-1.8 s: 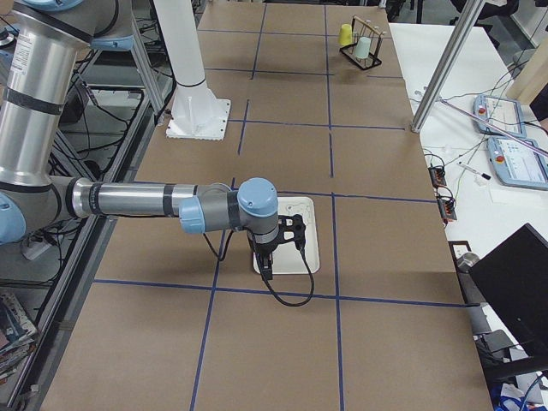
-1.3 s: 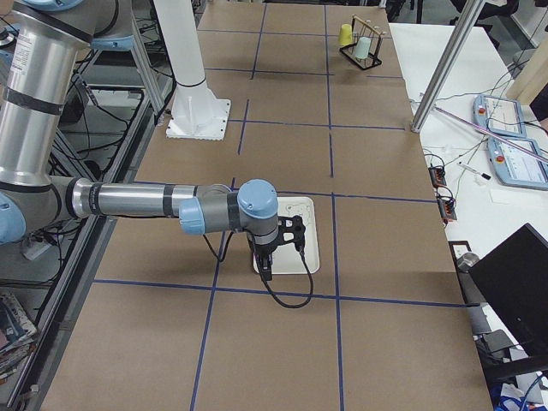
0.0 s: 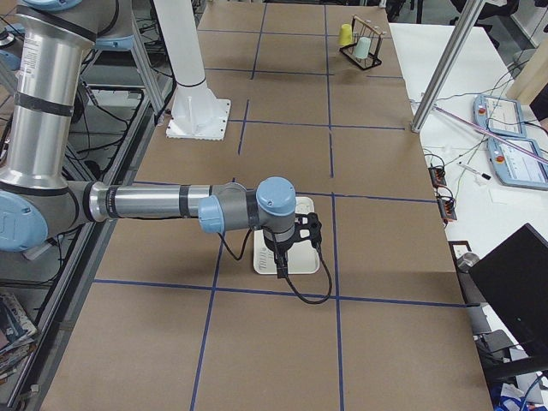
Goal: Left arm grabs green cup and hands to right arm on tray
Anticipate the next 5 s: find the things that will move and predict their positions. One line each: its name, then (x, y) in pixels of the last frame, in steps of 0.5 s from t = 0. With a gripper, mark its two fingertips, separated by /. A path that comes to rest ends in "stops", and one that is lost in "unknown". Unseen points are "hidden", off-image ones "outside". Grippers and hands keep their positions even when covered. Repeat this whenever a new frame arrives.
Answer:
pale green cup: (362, 48) (362, 48) (362, 48) (362, 48) (362, 48) (362, 48) (362, 48) (362, 48) (362, 47) (362, 46) (359, 37)
robot's left gripper: outside outside outside/(305, 2) (333, 7)/(332, 12) (353, 22)/(356, 30) (362, 30)/(364, 39) (362, 39)/(364, 48) (361, 40)/(363, 50) (360, 42)/(362, 52) (361, 44)/(362, 52) (362, 31)/(364, 37)

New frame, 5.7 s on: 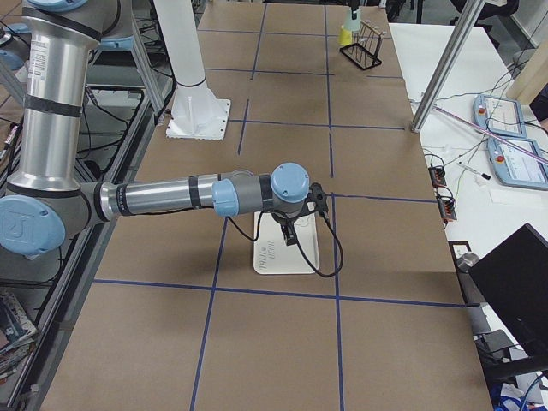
pale green cup: (353, 21) (344, 29) (326, 41) (307, 54) (290, 59) (274, 51) (272, 50) (271, 50) stops
robot's left gripper: (352, 17)/(355, 22) (334, 37)/(337, 40) (320, 57)/(325, 55) (304, 65)/(308, 58) (286, 61)/(291, 51) (269, 56)/(275, 42) (266, 54)/(272, 40) (266, 56)/(272, 41) stops
robot's right gripper: (279, 214)/(286, 242) (292, 178)/(300, 203) (293, 128)/(295, 151) (285, 90)/(284, 114) (276, 60)/(274, 85) (270, 39)/(267, 62) (274, 35)/(271, 59) (273, 35)/(269, 58) (270, 34)/(267, 56) (268, 41)/(267, 49) (268, 45)/(268, 46)

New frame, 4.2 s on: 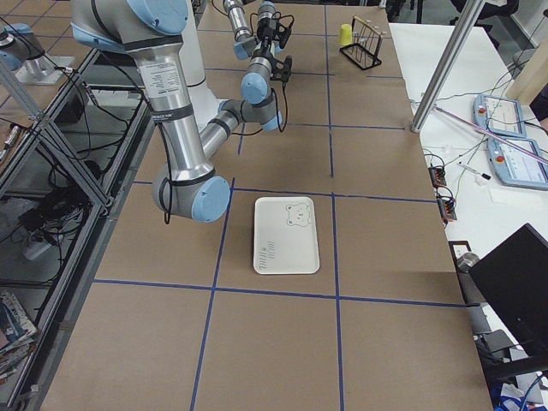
pale green cup: (268, 50) (268, 50) (268, 50) (278, 71) (300, 113) (321, 156) (302, 205) (290, 219) (286, 224) stops
robot's left gripper: (263, 59)/(269, 44) (263, 58)/(269, 43) (262, 59)/(271, 39) (266, 60)/(274, 40) (280, 67)/(289, 50) (295, 77)/(305, 66) (306, 79)/(313, 78) (307, 64)/(311, 69) stops
robot's right gripper: (269, 35)/(266, 55) (268, 43)/(268, 46) (268, 45)/(268, 46) (272, 49)/(272, 50) (300, 96)/(299, 97) (320, 147)/(320, 148) (308, 196)/(308, 197) (288, 217)/(288, 217) (285, 222)/(285, 223) (285, 220)/(285, 221) (288, 212)/(288, 224)

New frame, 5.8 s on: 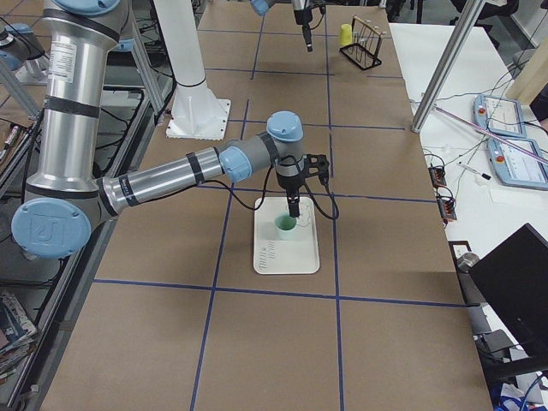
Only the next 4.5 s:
robot's left gripper: (308, 43)/(309, 50) (303, 11)/(300, 18) outside outside outside stops
robot's right gripper: (293, 198)/(295, 221) (291, 225)/(295, 252) (288, 243)/(292, 272) (286, 246)/(290, 274) (283, 244)/(288, 272) (279, 238)/(284, 265) (270, 238)/(277, 265) (267, 238)/(275, 266) (263, 240)/(270, 268) (261, 241)/(268, 269)

